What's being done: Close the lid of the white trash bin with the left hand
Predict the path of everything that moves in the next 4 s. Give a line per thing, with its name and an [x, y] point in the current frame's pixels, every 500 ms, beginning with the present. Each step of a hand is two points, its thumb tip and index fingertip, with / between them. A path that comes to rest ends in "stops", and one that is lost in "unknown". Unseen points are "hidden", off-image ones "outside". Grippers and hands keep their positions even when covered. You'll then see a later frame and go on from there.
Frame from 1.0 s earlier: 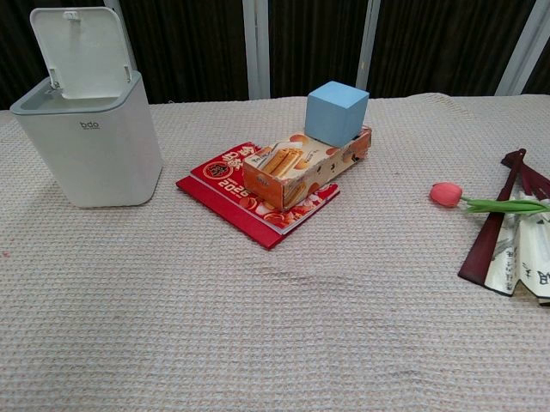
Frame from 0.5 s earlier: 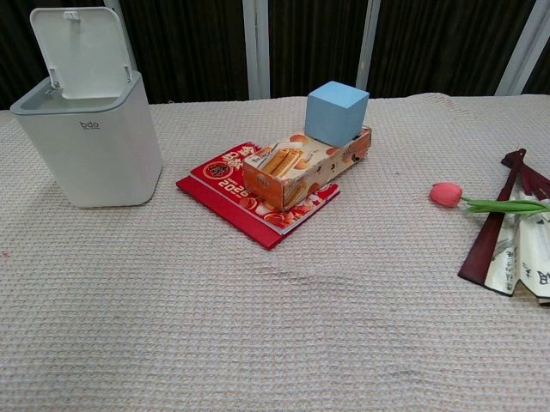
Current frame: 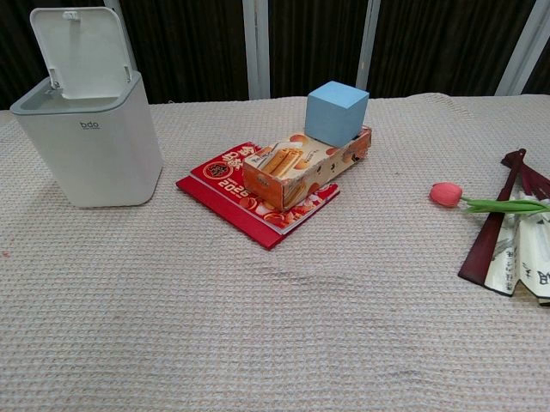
white trash bin lid: [82, 53] [82, 53] [82, 53] [81, 54] [75, 60] [74, 76] [75, 85] [78, 90] [79, 92]
left hand: outside outside outside [52, 14]/[70, 4] [43, 26]/[68, 23] [37, 52]/[71, 64] [36, 70]/[76, 83] [41, 84]/[83, 92] [43, 81]/[85, 91]

